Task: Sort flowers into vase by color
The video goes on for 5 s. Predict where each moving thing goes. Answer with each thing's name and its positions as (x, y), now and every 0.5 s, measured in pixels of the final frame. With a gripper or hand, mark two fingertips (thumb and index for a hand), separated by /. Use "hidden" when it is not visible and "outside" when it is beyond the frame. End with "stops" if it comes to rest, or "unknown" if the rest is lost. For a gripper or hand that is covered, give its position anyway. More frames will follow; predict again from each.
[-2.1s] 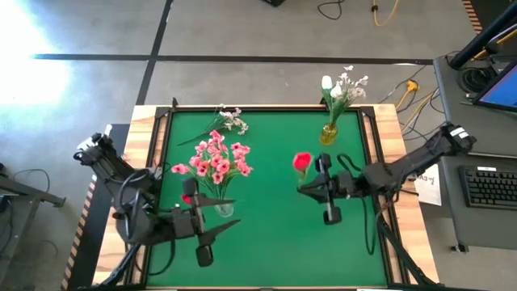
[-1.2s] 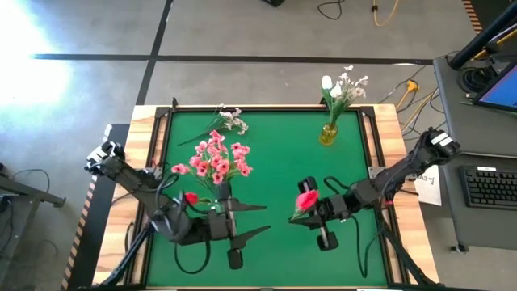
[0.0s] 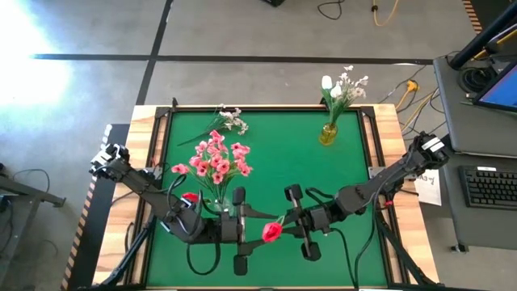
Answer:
red tulip: (275, 229) (275, 227) (271, 225) (268, 221) (261, 212) (251, 199) (247, 195) (240, 195) (228, 194) (219, 192) (217, 191)
robot's left gripper: (279, 219)/(279, 237) (280, 213)/(282, 232) (281, 223)/(281, 224) (276, 216)/(276, 216) (265, 212)/(265, 212) (250, 200)/(250, 200) (239, 187)/(239, 187) (248, 200)/(248, 200) (248, 205)/(248, 205) (229, 193)/(229, 193) (228, 194)/(228, 194)
robot's right gripper: (271, 231)/(271, 231) (271, 231)/(271, 231) (269, 229)/(268, 223) (269, 222)/(268, 206) (274, 219)/(273, 201) (273, 218)/(272, 200) (272, 215)/(271, 197) (270, 210)/(270, 192) stops

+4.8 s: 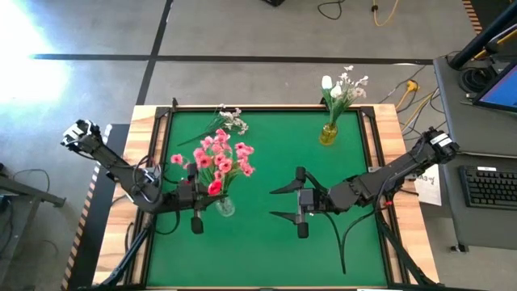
red tulip: (216, 190) (218, 193) (220, 193) (221, 193) (224, 195) stops
robot's left gripper: (227, 193)/(227, 193) (229, 195)/(229, 195) (230, 196)/(230, 196) (231, 197)/(231, 197) (231, 197)/(231, 197) (234, 200)/(234, 200) (234, 200)/(234, 200) (234, 200)/(234, 200) (234, 201)/(234, 201) (234, 197)/(234, 202) (229, 195)/(230, 210)
robot's right gripper: (270, 211)/(270, 193) (270, 210)/(270, 192) (270, 210)/(270, 192) (270, 210)/(270, 192) (270, 210)/(270, 192) (269, 210)/(269, 192) (250, 210)/(251, 191) (232, 211)/(234, 190) (228, 203)/(228, 193) (227, 199)/(227, 198) (227, 198)/(227, 197)

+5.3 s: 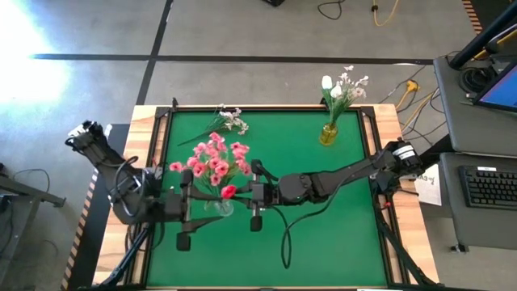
red tulip: (227, 194) (225, 190) (225, 189) (225, 189) (225, 189) (225, 189) (225, 188) (225, 186) (225, 183) (224, 180) (223, 179)
robot's left gripper: (223, 201)/(223, 216) (221, 203)/(221, 219) (211, 221)/(208, 237) (184, 270)/(180, 284) (208, 232)/(211, 240) (212, 220)/(219, 234) (210, 217)/(220, 235) (206, 208)/(218, 226) (204, 196)/(216, 212) (208, 195)/(220, 211) (212, 192)/(225, 207)
robot's right gripper: (227, 195)/(227, 194) (226, 192)/(226, 191) (226, 190)/(226, 189) (226, 190)/(227, 190) (227, 190)/(227, 190) (227, 191)/(227, 190) (227, 191)/(227, 190) (226, 189)/(226, 188) (225, 183)/(225, 182) stops

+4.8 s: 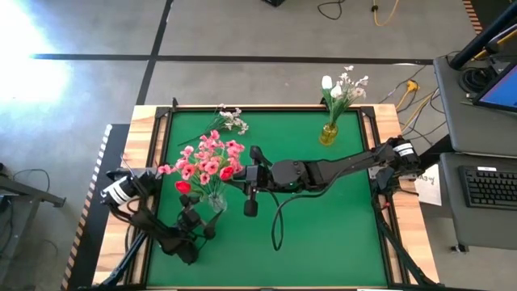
red tulip: (224, 179) (223, 179) (221, 179) (219, 181) (217, 188) (217, 188) (220, 190) (223, 194) stops
robot's left gripper: (211, 193)/(223, 209) (214, 193)/(225, 206) (215, 195)/(223, 205) (215, 195)/(223, 205) (215, 195)/(223, 205) (216, 195)/(224, 205) (215, 196)/(223, 205) (214, 195)/(225, 208) (212, 197)/(224, 210) (209, 200)/(220, 214) (209, 208)/(221, 224)
robot's right gripper: (225, 180)/(225, 179) (225, 179)/(225, 178) (225, 175)/(225, 174) (221, 179)/(221, 178) (218, 188)/(218, 187) (217, 190)/(218, 189) (218, 192)/(218, 184) (221, 195)/(222, 181) (227, 196)/(228, 180) (233, 195)/(234, 180) (249, 200)/(250, 184)

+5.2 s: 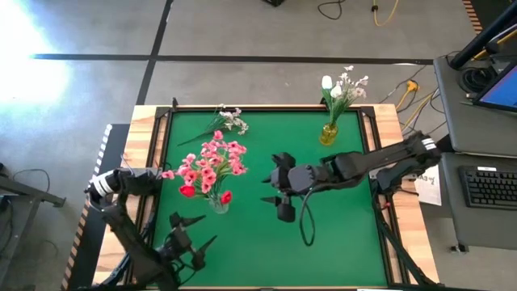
human hand: outside outside outside outside outside outside (274, 286)/(267, 268) (273, 287)/(265, 272) (273, 288)/(265, 276) (274, 289)/(267, 280) outside
robot's left gripper: (206, 216)/(217, 234) (204, 227)/(214, 250) (185, 217)/(196, 243) (167, 163)/(176, 187) (165, 157)/(173, 181) stops
robot's right gripper: (262, 199)/(263, 183) (268, 150)/(273, 136) (257, 100)/(261, 90) (248, 114)/(251, 105) (245, 127)/(247, 118) (239, 132)/(243, 119) (241, 131)/(245, 120) (242, 130)/(244, 122) (242, 128)/(243, 125) (243, 127)/(243, 127) (250, 130)/(250, 130)

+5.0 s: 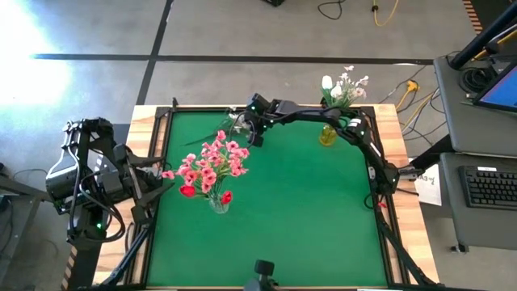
white blossom sprig: (229, 124) (237, 128) (246, 133) (257, 141) (269, 157) (273, 162) (275, 165) (277, 168) (277, 172) (279, 171) (282, 167)
robot's right gripper: (250, 130)/(250, 130) (254, 133)/(254, 133) (263, 138)/(263, 138) (271, 139)/(271, 139) (282, 156)/(282, 156) (294, 168)/(294, 168) (292, 172)/(292, 170) (273, 171)/(275, 159) (264, 172)/(268, 158) (268, 170)/(270, 161) (269, 163)/(269, 163)

